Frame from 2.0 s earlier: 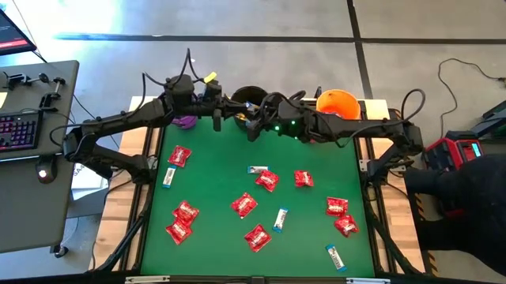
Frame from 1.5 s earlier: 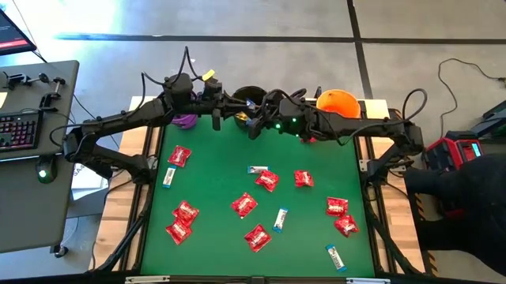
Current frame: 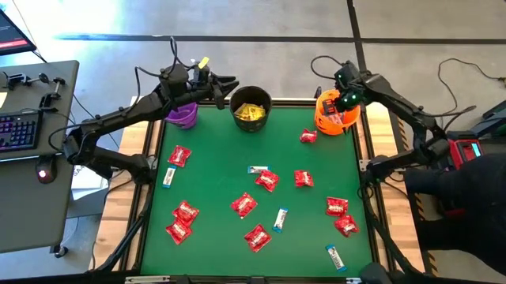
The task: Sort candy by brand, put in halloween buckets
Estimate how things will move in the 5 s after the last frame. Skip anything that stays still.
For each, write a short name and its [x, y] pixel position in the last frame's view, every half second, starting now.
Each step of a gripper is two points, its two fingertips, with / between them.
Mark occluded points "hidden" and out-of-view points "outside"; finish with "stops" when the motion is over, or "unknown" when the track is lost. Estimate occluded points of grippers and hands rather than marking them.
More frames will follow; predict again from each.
robot's left gripper: [236, 78]/[239, 82] [236, 79]/[239, 83] [236, 79]/[239, 83] [236, 79]/[239, 83] [236, 82]/[239, 86] [239, 89]/[241, 94] [241, 103]/[241, 103] [241, 107]/[241, 107] stops
robot's right gripper: [337, 109]/[338, 109] [334, 114]/[335, 114] [333, 114]/[337, 114] [333, 102]/[340, 101] [327, 109]/[328, 109] [311, 149]/[311, 149] [308, 201]/[309, 200] [298, 239]/[306, 235] [322, 258]/[331, 254] [326, 252]/[336, 248] [326, 250]/[334, 247]

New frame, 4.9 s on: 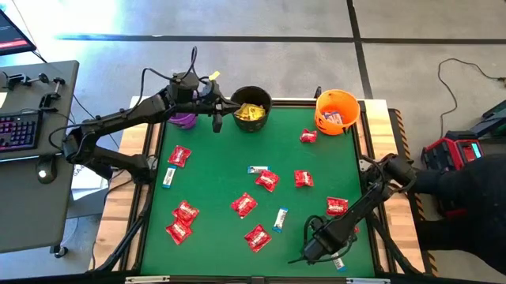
blue and white candy bar: [335, 257] [335, 257] hidden hidden hidden [319, 95] [322, 100] [324, 104] [326, 107] [329, 111] [330, 112]
robot's right gripper: [326, 250]/[335, 247] [328, 247]/[329, 247] [316, 240]/[316, 240] [307, 211]/[307, 211] [324, 148]/[324, 148] [340, 101]/[340, 101] [337, 97]/[337, 97] [334, 104]/[334, 104] [335, 104]/[335, 104] [334, 107]/[339, 105] [339, 104]/[340, 104]

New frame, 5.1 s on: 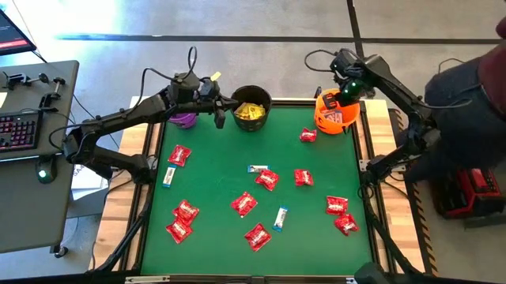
robot's left gripper: [238, 103]/[238, 103] [234, 113]/[234, 113] [225, 116]/[225, 116] [225, 128]/[225, 128] [224, 144]/[224, 144] [212, 165]/[213, 170] [230, 164]/[232, 172] [248, 166]/[250, 174] [250, 164]/[252, 175] [250, 167]/[250, 178] [251, 172]/[251, 176]
robot's right gripper: [341, 107]/[341, 107] [343, 111]/[343, 111] [344, 111]/[344, 111] [345, 117]/[345, 117] [348, 120]/[348, 120] [344, 113]/[344, 113] [340, 113]/[340, 113] stops

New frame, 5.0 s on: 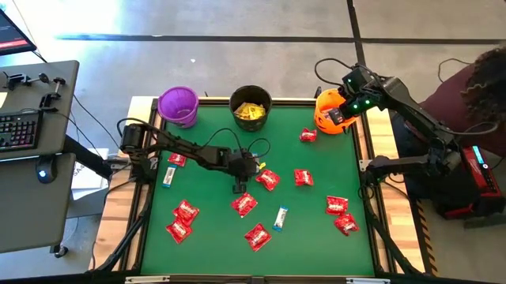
robot's left gripper: [251, 172]/[251, 176] [256, 167]/[256, 171] [258, 153]/[259, 162] [260, 155]/[260, 157] [247, 162]/[247, 162] [240, 163]/[241, 167] [236, 164]/[240, 173] [234, 170]/[238, 178] [237, 173]/[237, 173] [240, 171]/[240, 171] [241, 163]/[242, 172]

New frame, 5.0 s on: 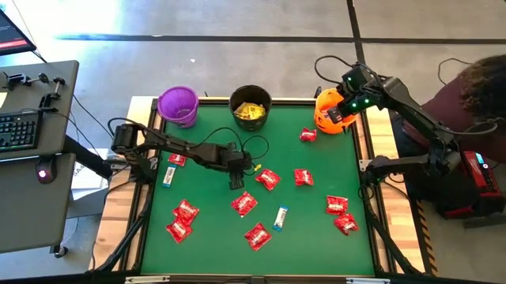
robot's left gripper: [241, 163]/[242, 172] [238, 164]/[240, 172] [239, 165]/[241, 171] [241, 170]/[241, 171] [245, 171]/[245, 171] [248, 160]/[248, 160] [241, 167]/[241, 167] [244, 162]/[245, 163] [243, 158]/[244, 166] stops
robot's right gripper: [337, 112]/[337, 112] [336, 111]/[336, 111] [336, 111]/[336, 111] [336, 112]/[336, 112] [330, 115]/[330, 115] [311, 133]/[311, 133] [293, 153]/[293, 148] [290, 154]/[292, 149] [290, 150]/[293, 145] stops

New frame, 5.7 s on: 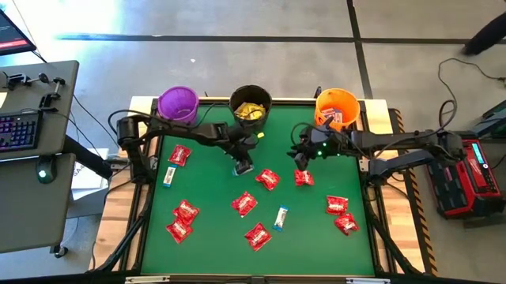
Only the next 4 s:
blue and white candy bar: [243, 169] [242, 169] [242, 169] [240, 166] [248, 161] [267, 148] [279, 131] [285, 128] [286, 128]
robot's left gripper: [252, 163]/[252, 165] [248, 158]/[252, 168] [247, 161]/[251, 170] [249, 164]/[250, 167] [258, 159]/[258, 159] [274, 143]/[274, 143] [282, 121]/[282, 121] [287, 122]/[287, 122] [287, 121]/[287, 121]
robot's right gripper: [287, 153]/[290, 149] [288, 149]/[292, 145] [288, 148]/[293, 143] [289, 148]/[293, 143] [287, 151]/[291, 146] [284, 151]/[288, 146] [279, 139]/[286, 132] [280, 130]/[285, 125] [282, 129]/[282, 128]

